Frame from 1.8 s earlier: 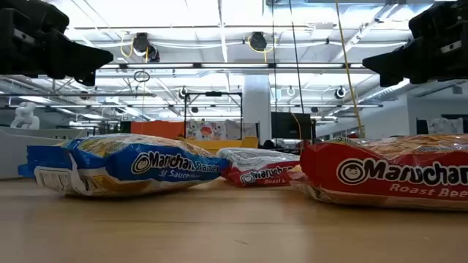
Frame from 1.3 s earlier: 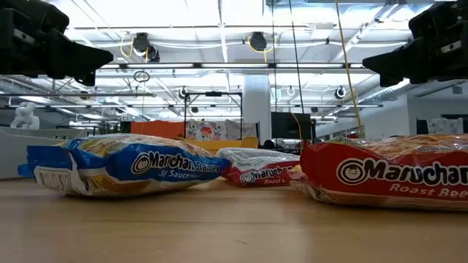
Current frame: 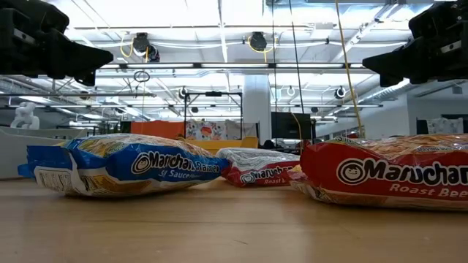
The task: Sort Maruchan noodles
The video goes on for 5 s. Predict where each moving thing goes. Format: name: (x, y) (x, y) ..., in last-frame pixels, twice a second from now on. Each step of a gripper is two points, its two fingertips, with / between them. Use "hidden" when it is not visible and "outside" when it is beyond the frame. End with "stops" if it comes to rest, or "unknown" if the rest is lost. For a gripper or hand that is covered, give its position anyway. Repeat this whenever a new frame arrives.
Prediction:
robot's left gripper: (112, 57)/(109, 56) (112, 57)/(109, 56) (112, 56)/(109, 55) (106, 22)/(103, 18) outside outside outside (147, 38)/(146, 35) (139, 86)/(142, 85) (133, 135)/(138, 136) (129, 149)/(144, 151)
robot's right gripper: (367, 69)/(367, 69) (367, 69)/(367, 69) (367, 69)/(367, 69) (367, 69)/(367, 69) (367, 69)/(367, 69) (367, 68)/(367, 68) (354, 26)/(354, 26) (292, 11)/(292, 11) (280, 43)/(280, 43) (287, 32)/(287, 32) (287, 32)/(287, 32)

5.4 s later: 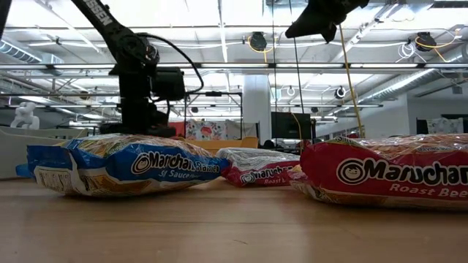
orange Maruchan noodle packet: hidden hidden hidden hidden hidden hidden (168, 129) (172, 106) (178, 86) (182, 87) (189, 87)
blue soy sauce noodle packet: (71, 165) (60, 166) (59, 166) (58, 166) (53, 166) (47, 167) stops
robot's left gripper: (132, 165)/(147, 169) (130, 167)/(131, 168) (160, 144)/(160, 144) (173, 135)/(180, 137) (170, 151)/(174, 156) (165, 171)/(166, 174) (168, 146)/(168, 146) (192, 74)/(192, 74) (195, 58)/(195, 58) (196, 58)/(196, 58) (202, 55)/(202, 55)
robot's right gripper: (287, 32)/(287, 32) (287, 32)/(287, 32) (287, 32)/(287, 32) (287, 32)/(287, 32) (287, 31)/(287, 31) (286, 31)/(286, 31) (278, 27)/(278, 27) (274, 48)/(275, 49) (216, 49)/(230, 61) (189, 62)/(210, 72) (187, 74)/(206, 80)

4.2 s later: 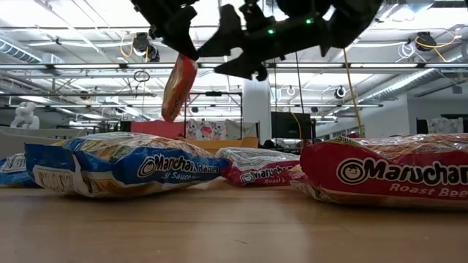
orange Maruchan noodle packet: (179, 86) (185, 87) (192, 87) (193, 88) (193, 91) (199, 100) (209, 107) (225, 113) (237, 126) (242, 139) (241, 142)
robot's left gripper: (196, 58)/(196, 58) (196, 58)/(196, 58) (201, 54)/(201, 54) (194, 60)/(194, 60) (188, 55)/(193, 53) (149, 44)/(156, 42) (127, 61)/(135, 62) (119, 70)/(126, 72) (122, 71)/(130, 74) (123, 72)/(131, 75) (111, 79)/(113, 78)
robot's right gripper: (198, 51)/(215, 67) (188, 71)/(210, 78) (193, 74)/(208, 77) (200, 78)/(208, 78) (201, 82)/(207, 82) (206, 92)/(211, 93) (214, 93)/(219, 94) (227, 98)/(233, 99) (237, 109)/(245, 110) (239, 106)/(248, 106) (225, 84)/(232, 87)

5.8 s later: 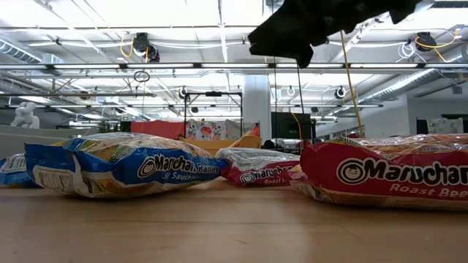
orange Maruchan noodle packet: hidden hidden hidden hidden hidden (40, 26) (118, 31) (169, 40) (177, 36) (176, 41) (178, 48)
robot's left gripper: outside outside outside outside outside (20, 60)/(20, 60) (122, 35)/(122, 35) (159, 40)/(159, 40) (166, 36)/(166, 36) (165, 38)/(165, 38) (163, 41)/(164, 41)
robot's right gripper: (251, 37)/(253, 48) (255, 9)/(254, 24) (254, 8)/(254, 23) (250, 0)/(250, 14) (245, 5)/(246, 19) (236, 4)/(242, 33) (223, 2)/(230, 39) (215, 19)/(225, 53) (208, 18)/(217, 53) (178, 16)/(188, 49) (182, 41)/(189, 57)

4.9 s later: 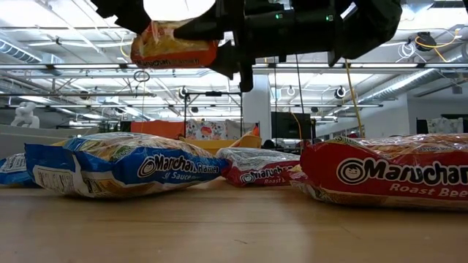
orange Maruchan noodle packet: (175, 45) (193, 60) (213, 78) (228, 96) (232, 100) (231, 108) (228, 124) (225, 136) (224, 142) (223, 146) (223, 146)
robot's left gripper: (164, 40)/(164, 41) (154, 38)/(158, 37) (124, 32)/(126, 29) (122, 39)/(127, 39) (122, 41)/(128, 41) (142, 23)/(147, 21) (148, 16)/(151, 13) (147, 18)/(150, 14) (135, 26)/(136, 21) (131, 22)/(131, 12) (137, 34)/(134, 30)
robot's right gripper: (181, 36)/(190, 56) (187, 55)/(192, 64) (216, 74)/(222, 81) (231, 94)/(236, 98) (232, 90)/(238, 94) (233, 100)/(240, 106) (235, 120)/(243, 125) (231, 103)/(245, 113) (241, 40)/(251, 52) (261, 32)/(268, 48) (311, 115)/(311, 114)

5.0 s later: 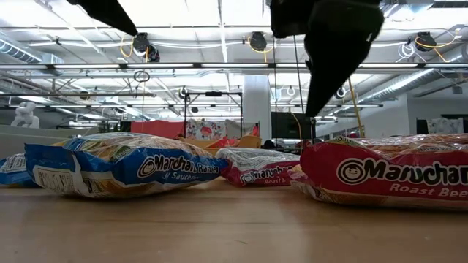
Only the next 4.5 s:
dark red roast beef noodle packet: (263, 167) (263, 167) (263, 167) (263, 167) (258, 120) (253, 73) (249, 34) (248, 25) (246, 15) (241, 14)
robot's left gripper: (137, 34)/(134, 30) (139, 37)/(137, 34) (139, 37)/(137, 34) (141, 37)/(140, 32) (145, 34)/(144, 28) (154, 36)/(155, 29) (176, 31)/(178, 25) (193, 28)/(200, 24) (210, 20)/(225, 5) (225, 13)/outside
robot's right gripper: (311, 115)/(311, 114) (345, 170)/(342, 160) (336, 203)/(335, 193) (321, 198)/(322, 192) (304, 148)/(304, 148) (269, 61)/(269, 61) (260, 3)/(260, 3) outside outside outside

